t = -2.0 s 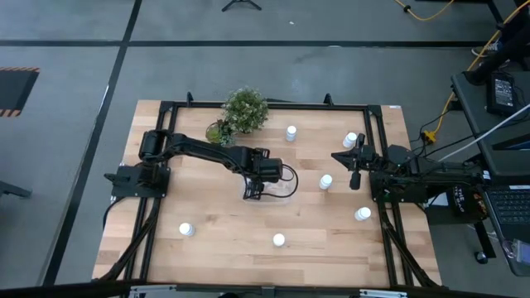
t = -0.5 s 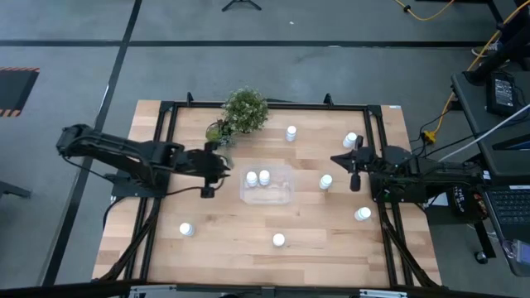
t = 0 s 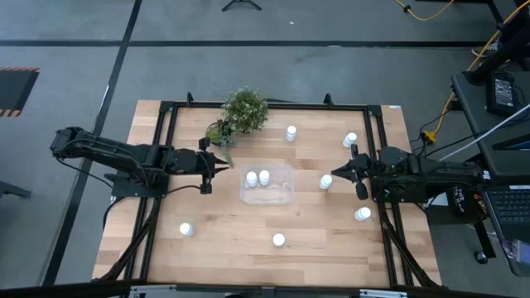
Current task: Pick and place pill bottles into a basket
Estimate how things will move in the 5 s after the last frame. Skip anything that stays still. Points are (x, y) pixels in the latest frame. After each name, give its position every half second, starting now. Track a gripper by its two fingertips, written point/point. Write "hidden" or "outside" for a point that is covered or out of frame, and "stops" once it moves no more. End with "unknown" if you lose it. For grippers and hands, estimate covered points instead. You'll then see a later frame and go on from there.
white pill bottle: (325, 182) (325, 182) (325, 182) (325, 182) (325, 182) (325, 182) (325, 182) (325, 183) (324, 183) (319, 178) (311, 169)
robot's left gripper: (229, 164)/(229, 167) (232, 164)/(232, 164) (221, 157)/(221, 157) (216, 156)/(216, 156) stops
robot's right gripper: (332, 174)/(332, 174) (328, 173)/(328, 173) (331, 170)/(331, 170) (332, 178)/(332, 178) (338, 186)/(338, 186) (336, 189)/(337, 183) (333, 190)/(337, 177) (325, 188)/(331, 176) (321, 189)/(326, 178) (318, 185)/(321, 179) (309, 172)/(312, 165)

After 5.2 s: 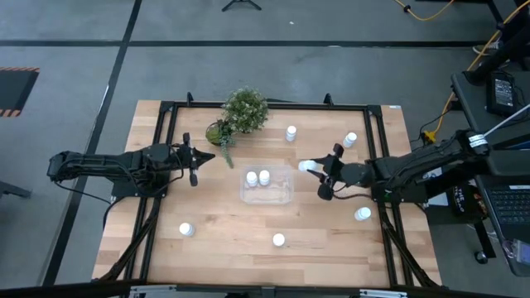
white pill bottle: (307, 166) (304, 162) (297, 166) (291, 169) (284, 173) (278, 179) (276, 180) stops
robot's right gripper: (307, 170)/(310, 162) (305, 167)/(308, 159) (297, 171)/(297, 163) (291, 171)/(291, 162) (282, 178)/(281, 170) (277, 183)/(277, 175) (275, 185)/(274, 177) stops

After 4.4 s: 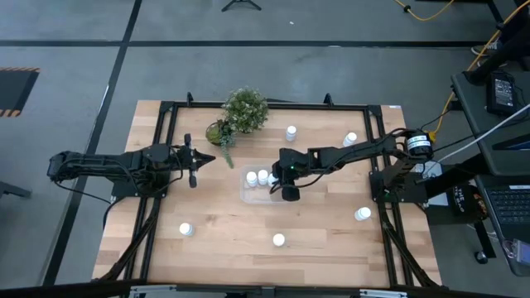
robot's right gripper: (273, 183)/(272, 175) (273, 182)/(272, 175) (273, 182)/(272, 173) (272, 182)/(272, 173) (272, 181)/(272, 174) (272, 183)/(271, 170) (271, 180)/(271, 168) (269, 178)/(268, 165) (284, 164)/(285, 151) (299, 170)/(302, 157) (309, 160)/(317, 150)

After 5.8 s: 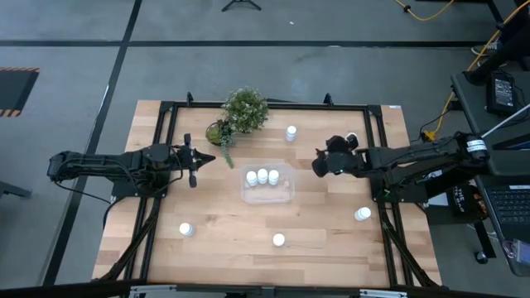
white pill bottle: (349, 140) hidden hidden hidden hidden hidden hidden (349, 140) (349, 140) hidden (327, 139)
robot's right gripper: (317, 149)/(326, 142) (334, 143)/(346, 140) (344, 140)/(356, 140) (347, 137)/(359, 137) (346, 139)/(359, 139) (346, 137)/(358, 137) (346, 136)/(358, 137) (345, 136)/(357, 137) (348, 136)/(355, 136) (339, 136)/(346, 135) (325, 139)/(331, 136)

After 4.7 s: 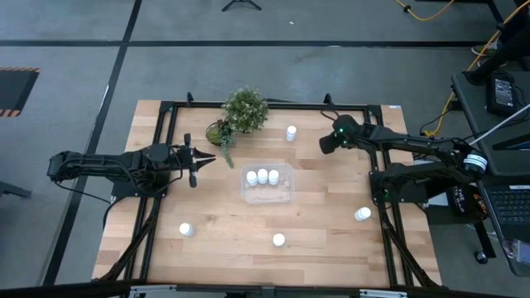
white pill bottle: hidden (323, 140) (310, 146) (303, 154) (296, 163) (290, 171) (285, 177) (285, 178) (287, 178) hidden hidden
robot's right gripper: (328, 138)/(334, 136) (318, 140)/(323, 136) (309, 145)/(312, 139) (303, 156)/(305, 148) (298, 167)/(298, 159) (291, 176)/(291, 167) (285, 181)/(284, 172) (284, 182)/(284, 174) (285, 181)/(285, 173) (284, 179)/(284, 171) (283, 178)/(283, 170)

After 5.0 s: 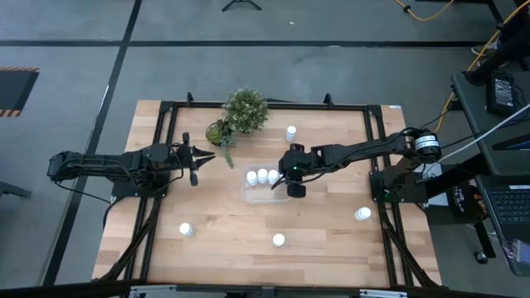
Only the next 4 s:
robot's right gripper: (283, 178)/(283, 170) (282, 178)/(282, 170) (281, 178)/(282, 171) (281, 179)/(282, 171) (281, 179)/(282, 170) (281, 179)/(282, 171) (281, 181)/(282, 169) (282, 176)/(282, 163) (293, 164)/(293, 163)

